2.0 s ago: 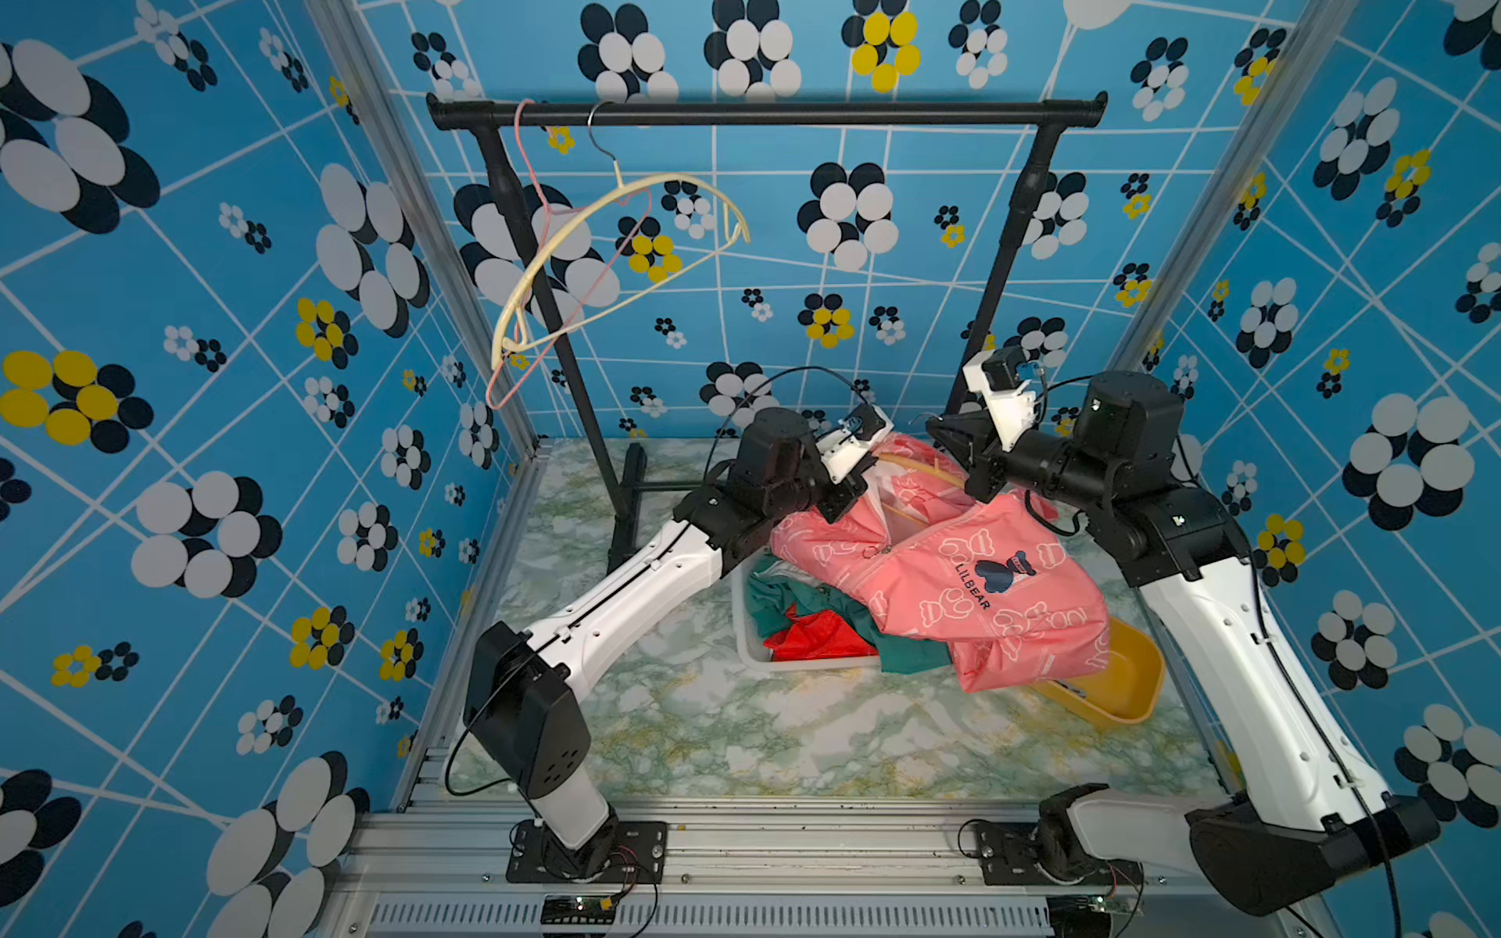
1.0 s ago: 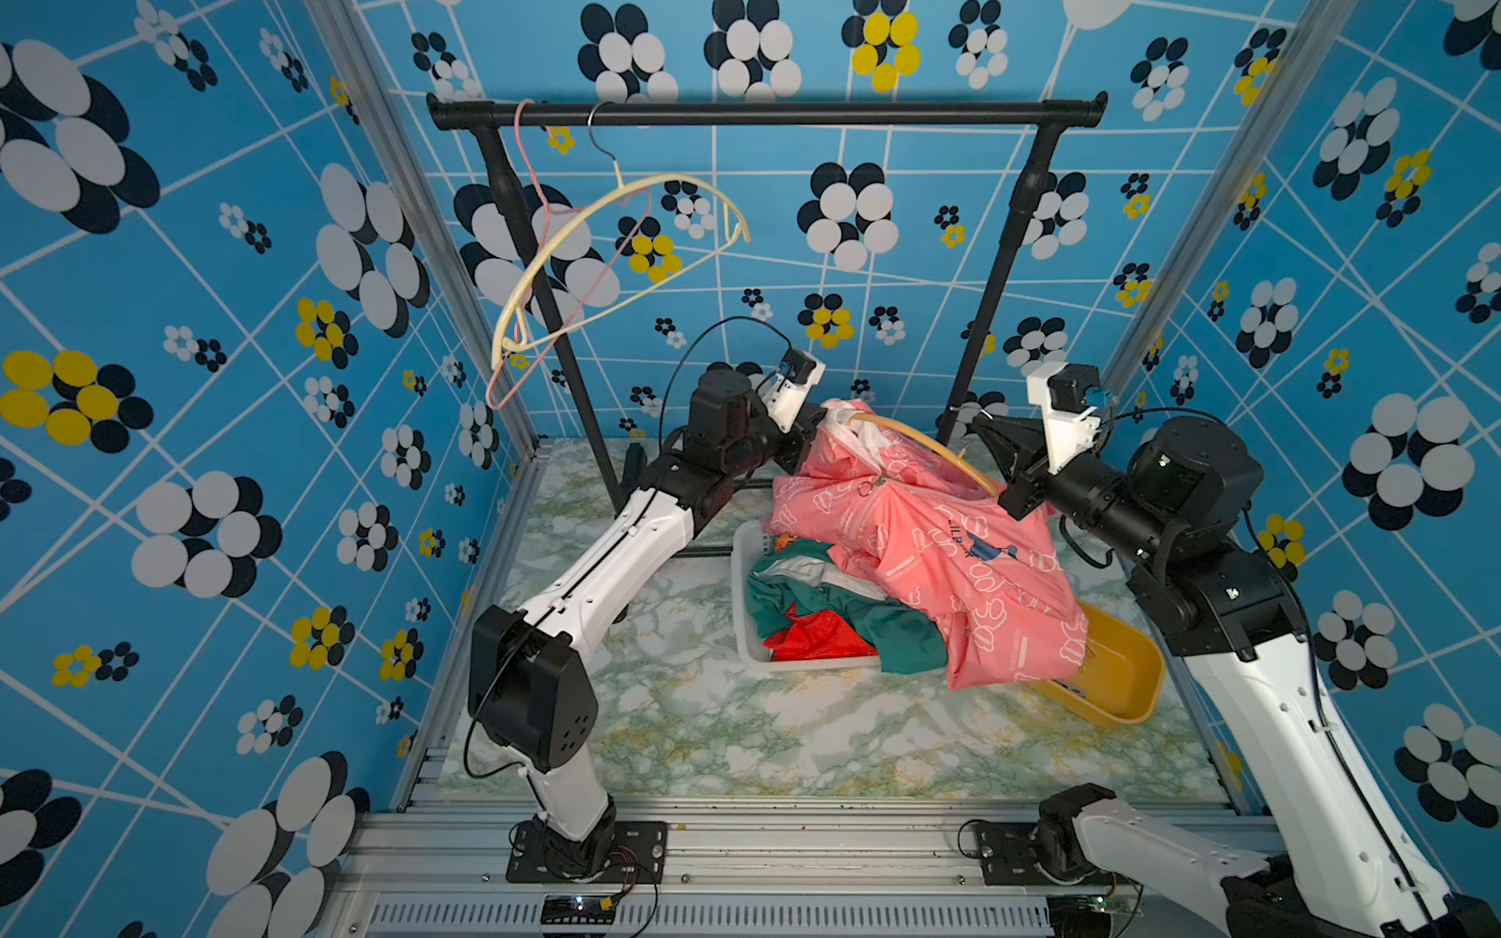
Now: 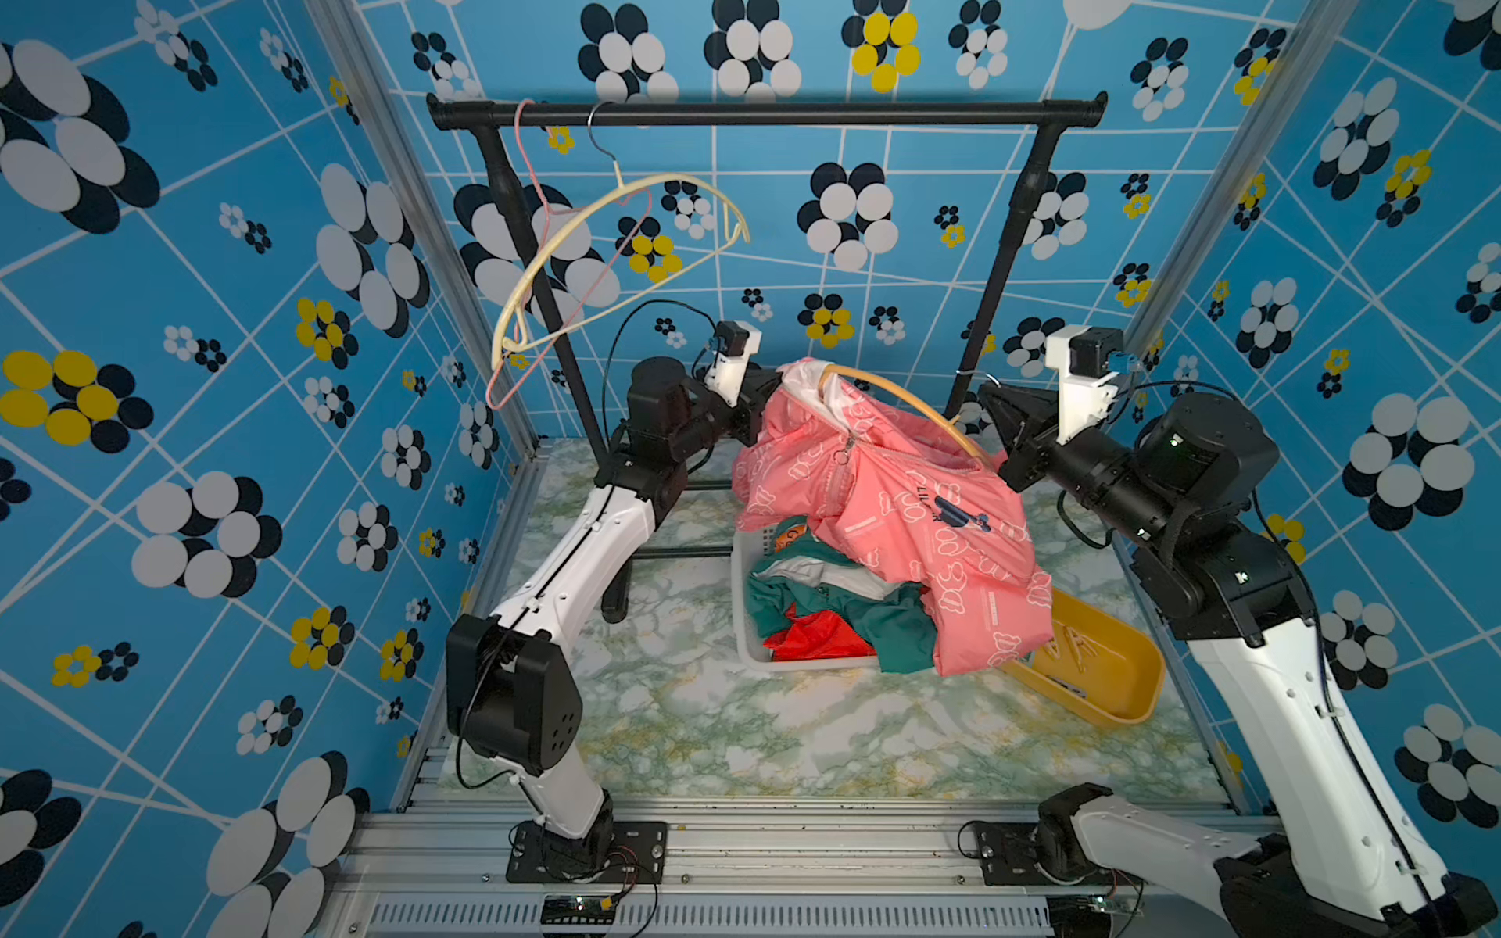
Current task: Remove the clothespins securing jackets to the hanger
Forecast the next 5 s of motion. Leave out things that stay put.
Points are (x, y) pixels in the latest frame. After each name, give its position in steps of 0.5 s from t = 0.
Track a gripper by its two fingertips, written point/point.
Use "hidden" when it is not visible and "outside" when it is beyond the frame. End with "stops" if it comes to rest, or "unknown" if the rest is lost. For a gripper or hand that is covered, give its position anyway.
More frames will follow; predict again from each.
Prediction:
pink jacket: (901, 509) (860, 500) (824, 485) (814, 429) (755, 449) (773, 383) (737, 431) (825, 513) (857, 582) (845, 604) (849, 598)
orange hanger: (886, 427) (969, 339) (1043, 267) (1053, 303) (1080, 306) (1064, 315) (1062, 320) (1059, 340) (1067, 347) (1051, 354) (1062, 347)
robot's left gripper: (774, 374)/(776, 375) (718, 395)/(720, 396) (781, 380)/(783, 382) (815, 252)/(817, 254) (758, 128)/(762, 131) (727, 121)/(731, 124) (695, 173)/(699, 175) (876, 328)/(879, 331) (900, 450)/(902, 452) (869, 537)/(870, 538) (869, 554)/(870, 555)
robot's right gripper: (987, 387)/(989, 386) (1161, 380)/(1164, 379) (1101, 375)/(1104, 374) (1110, 402)/(1113, 401) (1135, 419)/(1138, 419) (1112, 414)/(1115, 414) (1111, 415)/(1114, 415) (1103, 430)/(1106, 429) (1110, 447)/(1113, 446) (1090, 441)/(1093, 440) (1108, 444)/(1110, 443)

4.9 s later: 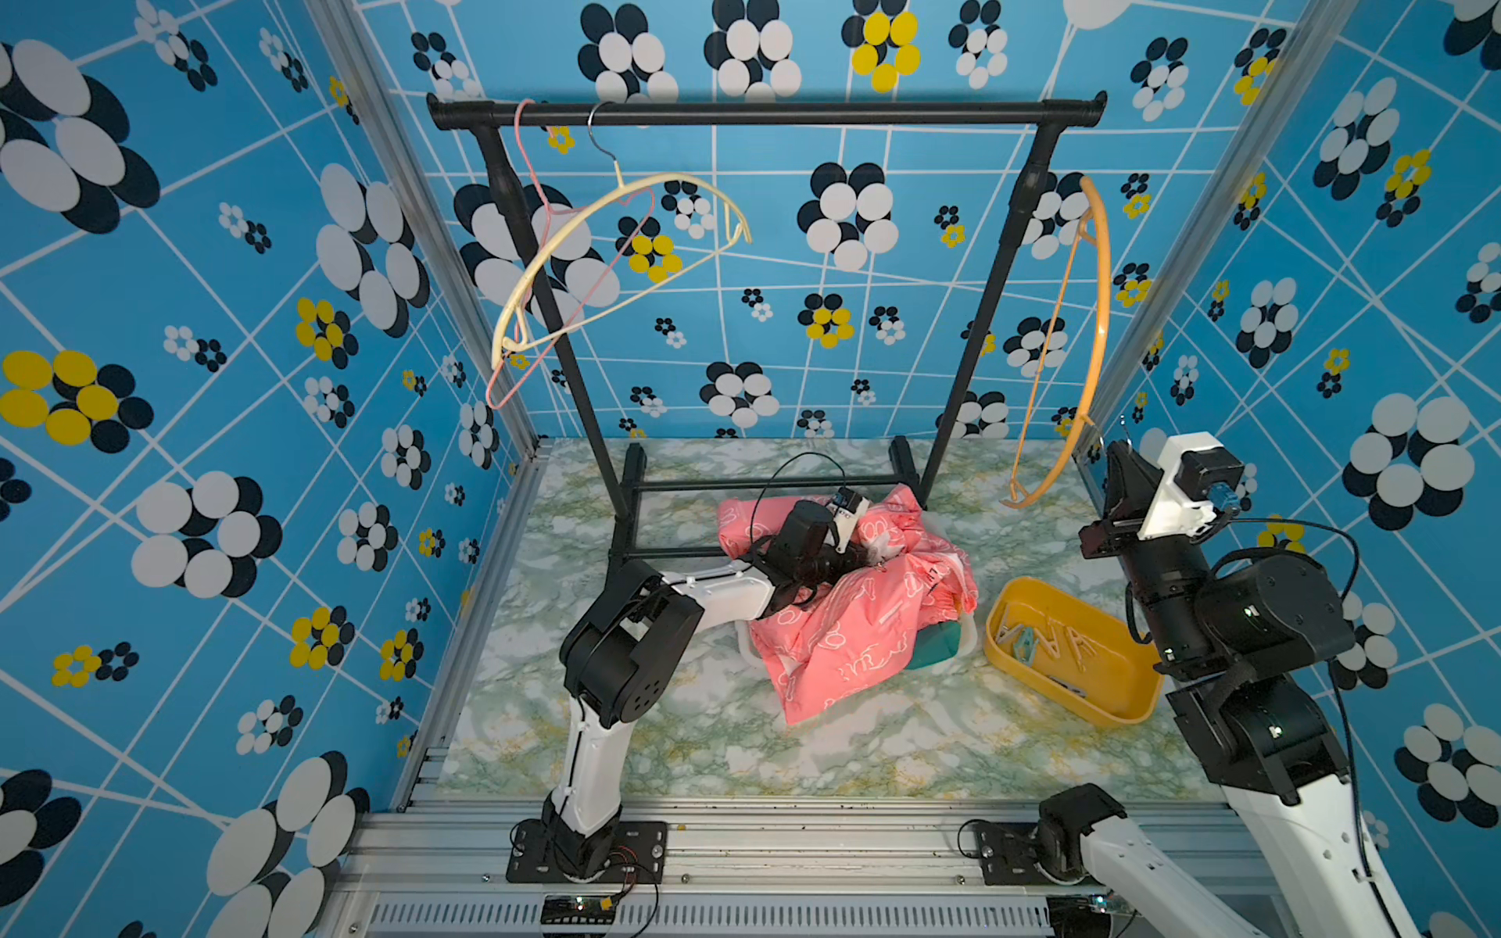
pink jacket: (849, 598) (849, 596) (845, 592) (848, 580) (849, 566) stops
orange hanger: (1072, 345) (1025, 356) (1018, 355) (1016, 354) (1006, 360) (993, 346) (981, 348) (974, 350) (970, 339) (929, 338) (797, 272)
robot's left gripper: (868, 555)/(870, 556) (818, 508)/(864, 537) (851, 593)/(892, 645) (872, 606)/(874, 608) (861, 550)/(863, 552) (847, 549)/(881, 580) (894, 490)/(936, 543) (947, 465)/(970, 493) (945, 454)/(950, 458) (914, 470)/(918, 475) (844, 379)/(849, 380)
robot's right gripper: (1110, 444)/(1113, 444) (1075, 435)/(1078, 435) (1074, 432)/(1077, 431) (1069, 434)/(1071, 433) (1059, 433)/(1061, 432) (1048, 418)/(1051, 417) (1045, 380)/(1048, 380) (1030, 395)/(1032, 395) (1028, 394)/(1030, 394) (1028, 410)/(1078, 402) (1106, 426)/(1165, 419)

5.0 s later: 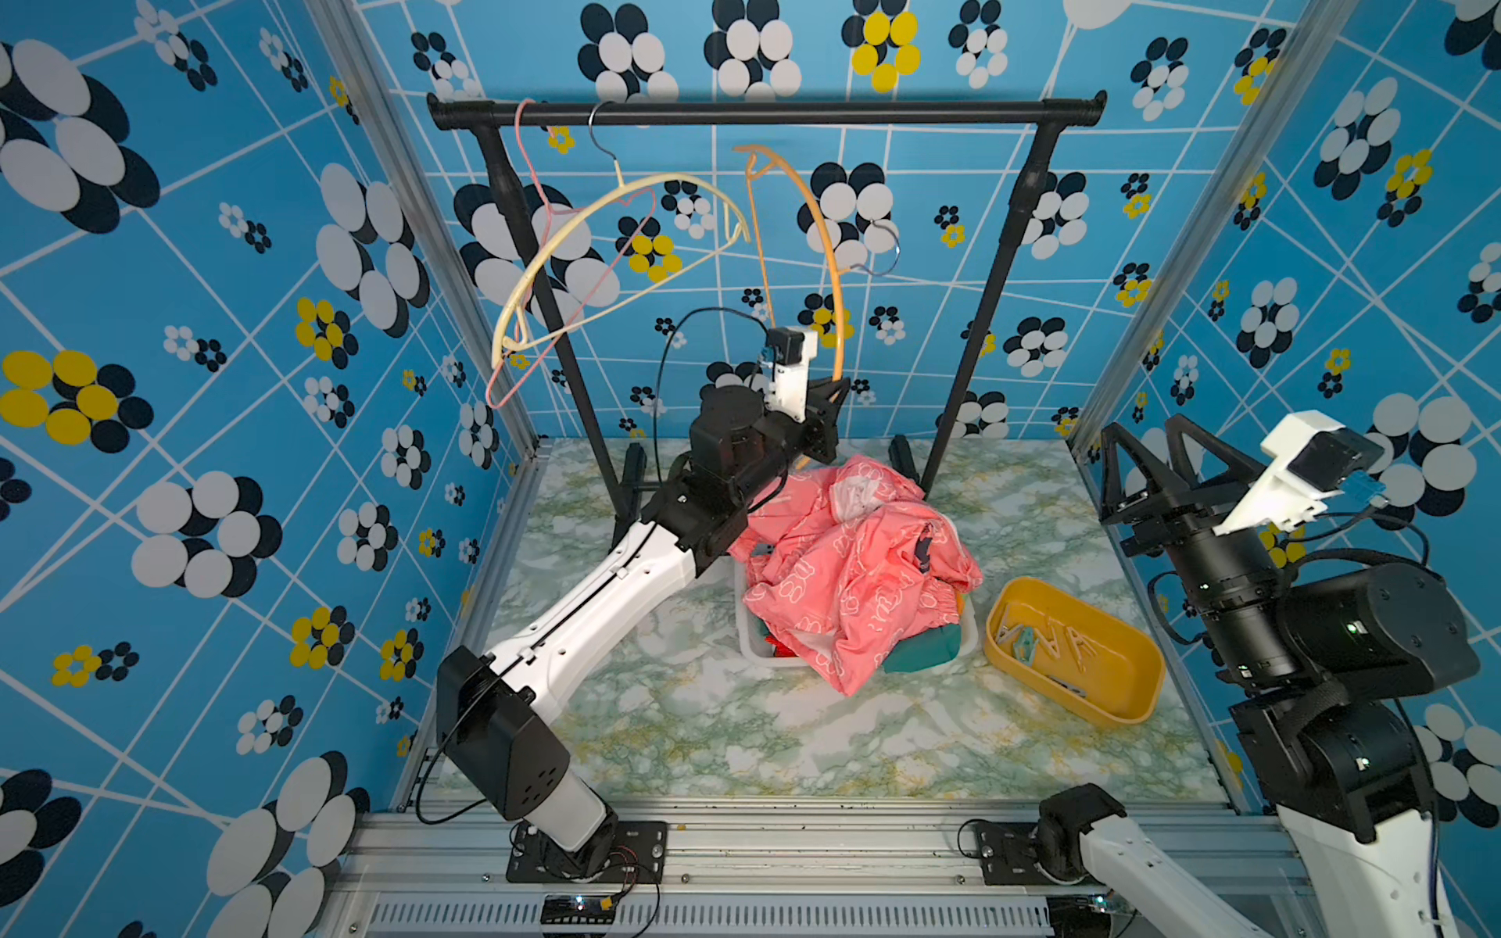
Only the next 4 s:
orange hanger: (797, 272) (736, 234) (748, 244) (739, 253) (741, 253) (715, 267) (708, 249) (697, 239) (708, 251)
cream hanger: (610, 253) (584, 246) (591, 246) (579, 253) (582, 253) (572, 249) (610, 246) stops
robot's left gripper: (844, 378)/(849, 380) (767, 246)/(767, 244) (768, 254)/(768, 252) (781, 303)/(791, 292) (813, 371)/(864, 381) (726, 448)/(795, 462) (609, 541)/(668, 538) (576, 550)/(636, 543) (574, 576)/(632, 568)
robot's right gripper: (1106, 426)/(1165, 419) (1090, 427)/(1149, 423) (1089, 432)/(1149, 429) (1080, 429)/(1139, 427) (1074, 429)/(1136, 428) (1037, 469)/(1113, 478) (1046, 548)/(1113, 573) (1041, 554)/(1104, 580) (1038, 570)/(1101, 594)

